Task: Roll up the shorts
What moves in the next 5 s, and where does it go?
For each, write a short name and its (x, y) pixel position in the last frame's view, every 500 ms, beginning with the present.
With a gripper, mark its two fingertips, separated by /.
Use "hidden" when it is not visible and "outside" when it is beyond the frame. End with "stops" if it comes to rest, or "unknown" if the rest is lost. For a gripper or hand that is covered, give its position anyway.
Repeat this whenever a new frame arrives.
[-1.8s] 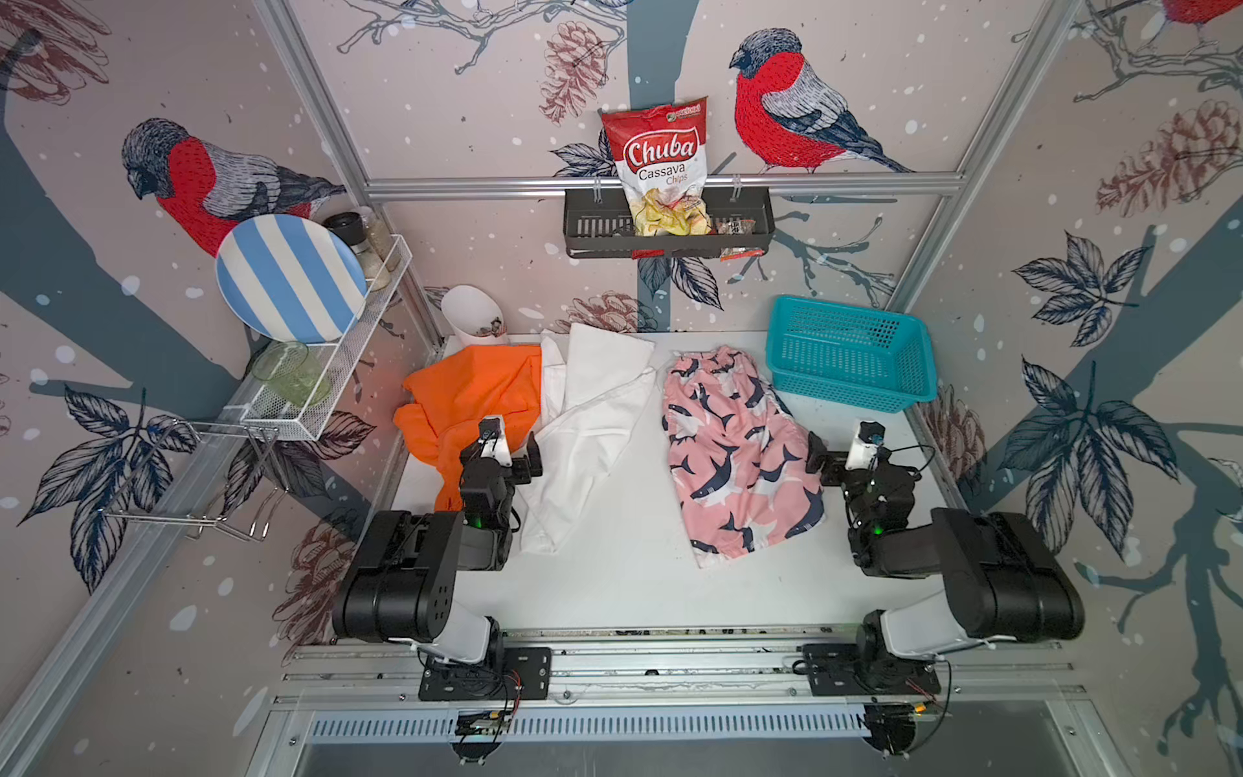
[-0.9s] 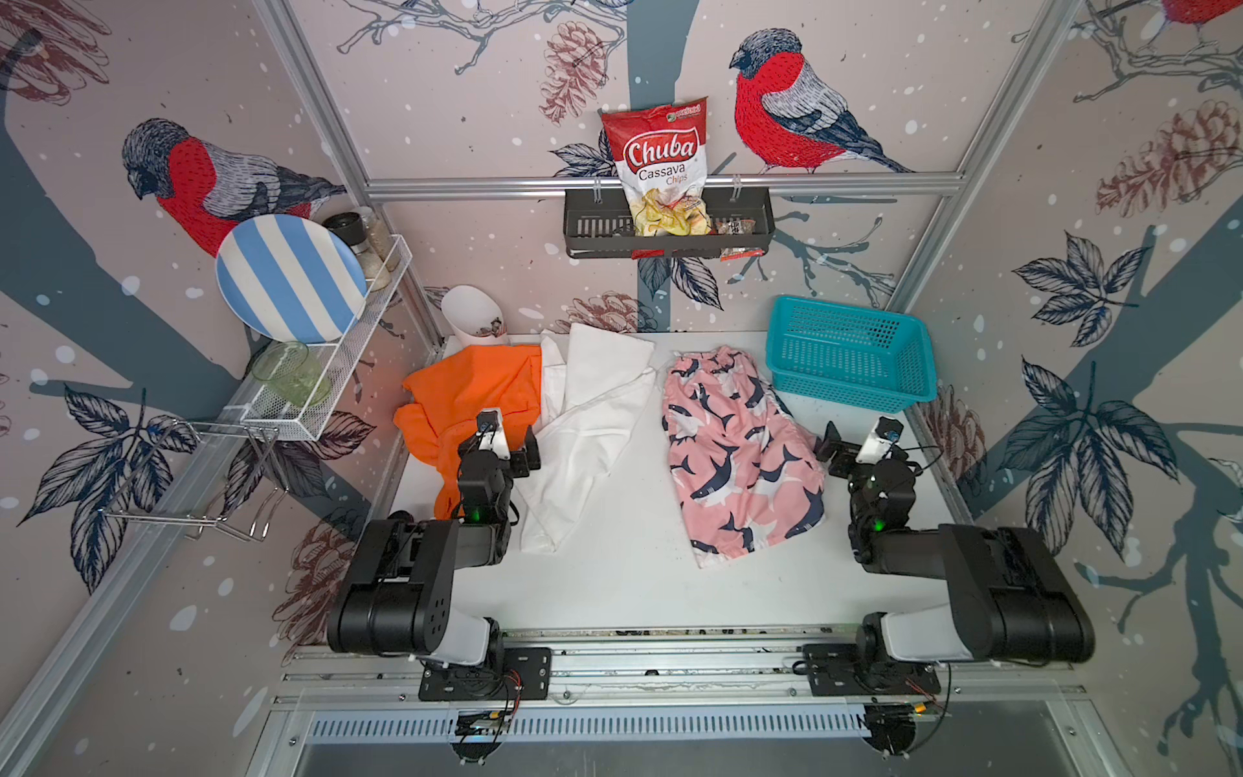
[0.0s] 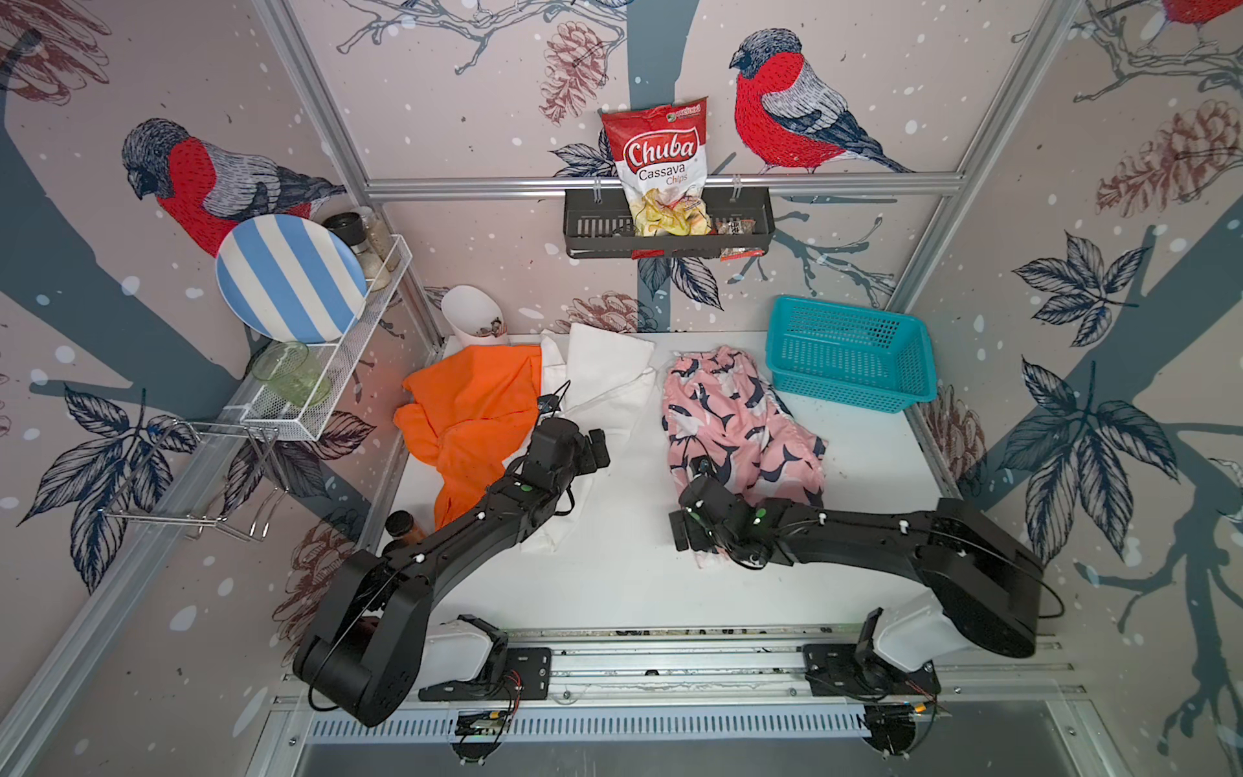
pink shark-print shorts: (736, 458) (746, 443) (764, 442) (782, 441) (787, 433) (766, 421) (722, 443) (720, 441) (725, 433) (736, 423) (748, 427)
robot's left gripper: (560, 442)/(601, 433) (588, 432)/(629, 425) (645, 415)/(676, 408) (691, 409)/(691, 409) (667, 365)/(668, 365) (610, 352)/(611, 352) (596, 384)/(597, 384) (580, 391)/(605, 387) (563, 415)/(592, 410) (585, 471)/(609, 466) (629, 480)/(652, 477)
robot's right gripper: (674, 521)/(719, 509) (742, 528)/(743, 529) (833, 496)/(834, 497) (854, 484)/(855, 484) (898, 409)/(899, 410) (895, 349)/(896, 350) (823, 364)/(859, 380) (761, 485)/(807, 504) (779, 523)/(781, 524) (876, 445)/(877, 446) (870, 445)/(870, 446)

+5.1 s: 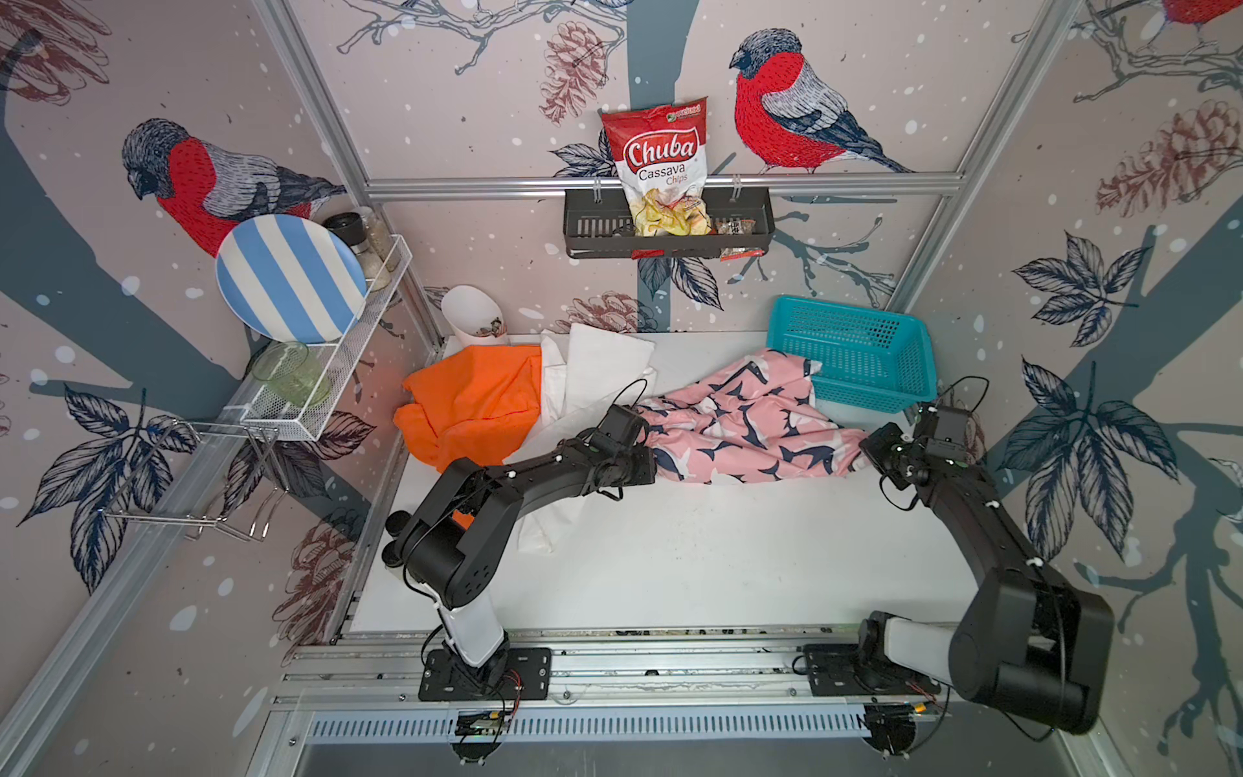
pink shark-print shorts: (750, 427) (761, 414) (742, 449) (738, 464) (740, 466) (738, 464) (737, 464) (751, 439) (794, 408) (733, 445) (677, 478)
robot's left gripper: (637, 470)/(656, 468) (643, 418)/(643, 418) (616, 484)/(616, 484) (601, 523)/(621, 521) (609, 524)/(633, 519) (622, 515)/(624, 515) (621, 513)/(622, 513) (630, 464)/(631, 464) (624, 374)/(625, 375) (586, 399)/(587, 398) (550, 412)/(571, 405)
robot's right gripper: (869, 445)/(870, 446) (905, 397)/(906, 398) (864, 423)/(865, 424) (836, 451)/(858, 468) (845, 454)/(879, 481) (854, 487)/(883, 521) (836, 495)/(856, 524) (884, 448)/(885, 450) (1171, 311)/(1172, 313) (850, 294)/(851, 295) (742, 337)/(776, 350)

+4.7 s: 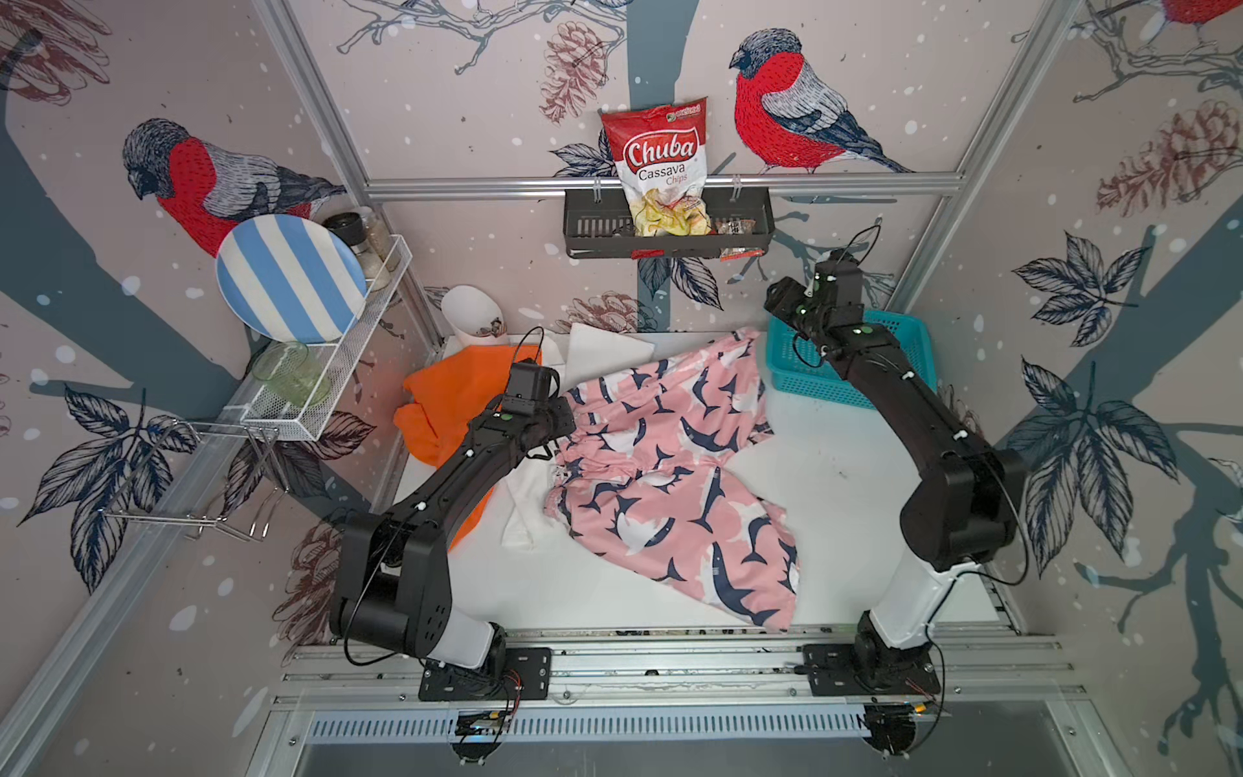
pink shark-print shorts: (678, 478) (677, 479) (696, 480) (751, 483) (754, 488) (746, 483) (720, 467) (707, 458) stops
white cloth: (577, 425) (577, 425) (578, 424) (581, 419) (581, 415) (576, 411) (558, 409) stops
robot's left gripper: (553, 419)/(569, 414) (555, 447)/(577, 440) (547, 504)/(567, 495) (538, 491)/(556, 480) (585, 448)/(603, 441) (605, 432)/(620, 426) (539, 415)/(553, 405) (561, 414)/(580, 405) (553, 497)/(572, 486) (551, 517)/(570, 506) (549, 521)/(568, 509)
robot's right gripper: (769, 288)/(794, 304) (708, 429)/(743, 435) (702, 488)/(726, 502) (828, 457)/(848, 484) (748, 443)/(776, 458) (735, 482)/(765, 494) (651, 451)/(676, 457) (715, 419)/(742, 431) (629, 518)/(653, 512) (644, 508)/(664, 510) (636, 491)/(663, 485)

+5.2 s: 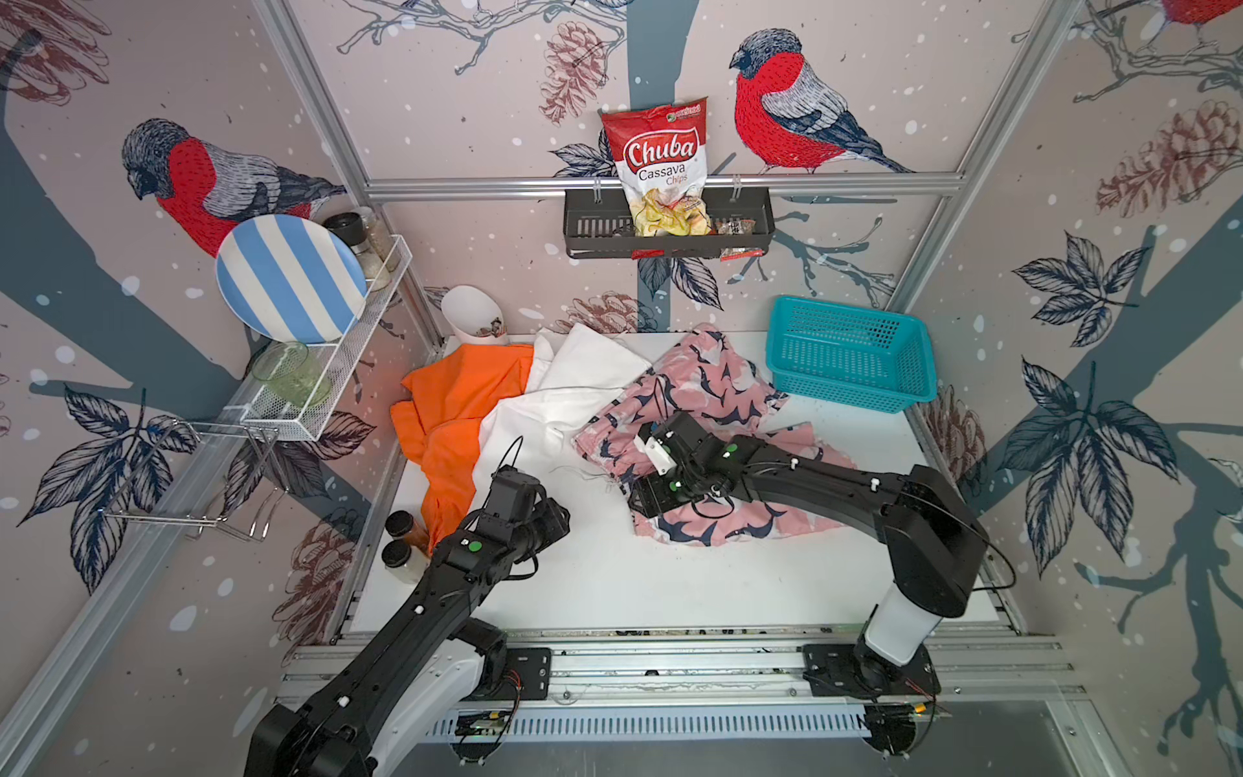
pink shark-print shorts: (709, 453) (708, 454) (706, 457) (703, 464) (703, 464) (706, 464) (707, 464) (704, 466) (699, 471) (693, 476) (687, 459)
robot's left gripper: (549, 525)/(567, 513) (551, 531)/(569, 519) (556, 533)/(573, 521) (573, 541)/(590, 531) (596, 533)/(614, 526) (606, 538)/(625, 534) (609, 540)/(629, 538) (612, 540)/(614, 539) (576, 529)/(577, 529) (583, 516)/(584, 515) (575, 513)/(576, 512)
robot's right gripper: (629, 505)/(657, 494) (634, 533)/(656, 518) (610, 529)/(630, 520) (675, 484)/(701, 484) (701, 481)/(729, 482) (715, 479)/(744, 481) (724, 474)/(753, 477) (752, 481)/(784, 490) (806, 538)/(836, 565) (788, 578)/(815, 606) (764, 526)/(790, 547)

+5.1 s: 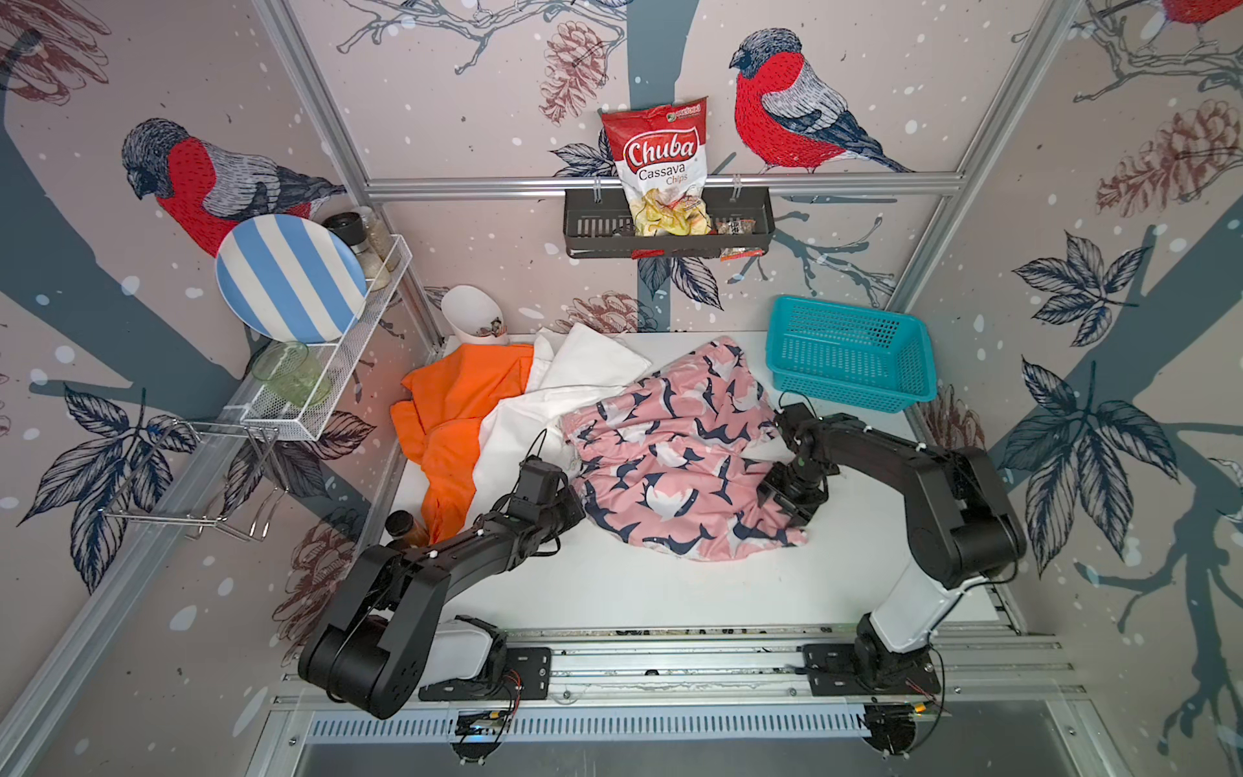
pink shark-print shorts: (686, 456) (689, 456) (689, 455) (690, 438) (723, 361) (725, 326) (718, 281) (698, 394) (700, 469) (687, 469) (672, 458)
robot's left gripper: (576, 512)/(577, 512) (575, 513)/(576, 512) (575, 513)/(576, 512) (569, 495)/(570, 494) (542, 334)/(544, 334) (567, 268)/(569, 267) (540, 187)/(542, 187) (560, 464)/(561, 464) (564, 523)/(565, 522) (557, 496)/(558, 495) (540, 484)/(549, 478)
robot's right gripper: (761, 506)/(786, 525) (803, 482)/(836, 505) (793, 529)/(813, 555) (818, 489)/(820, 491) (993, 295)/(994, 296) (934, 231)/(935, 232) (976, 149)/(976, 151) (881, 429)/(882, 429) (856, 462)/(857, 463) (786, 377)/(787, 378) (759, 342)/(779, 356)

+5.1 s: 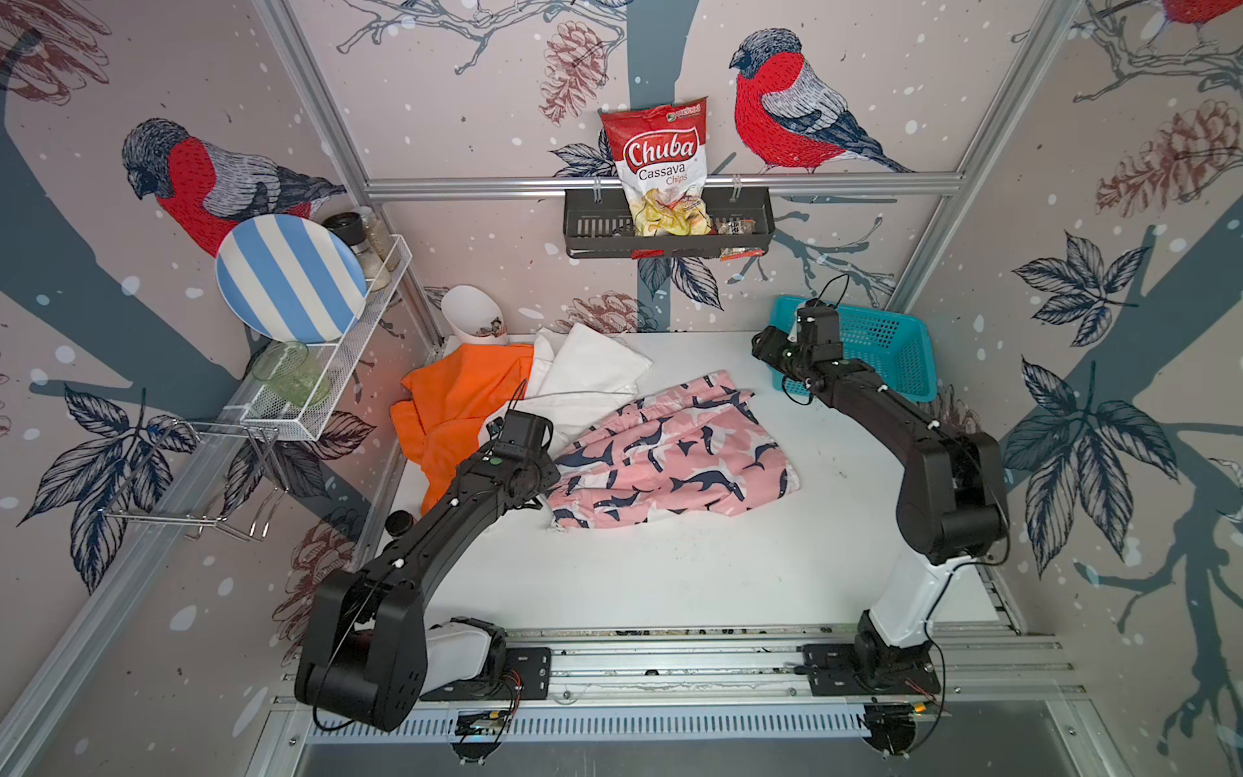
pink shark-print shorts: (672, 458) (672, 458) (680, 464) (713, 488) (709, 488) (742, 488) stops
robot's left gripper: (528, 482)/(546, 470) (547, 446)/(564, 439) (580, 507)/(594, 503) (644, 565)/(658, 561) (616, 525)/(632, 523) (664, 550)/(673, 550) (653, 539)/(662, 538) (640, 531)/(650, 530) (636, 530)/(645, 529) (650, 539)/(650, 539) (658, 532)/(658, 532)
robot's right gripper: (753, 339)/(776, 353) (681, 454)/(708, 460) (735, 446)/(755, 460) (764, 413)/(788, 425) (712, 504)/(739, 510) (771, 462)/(797, 475) (723, 519)/(753, 528) (675, 525)/(700, 535) (678, 499)/(701, 509) (691, 575)/(694, 576) (679, 550)/(683, 552)

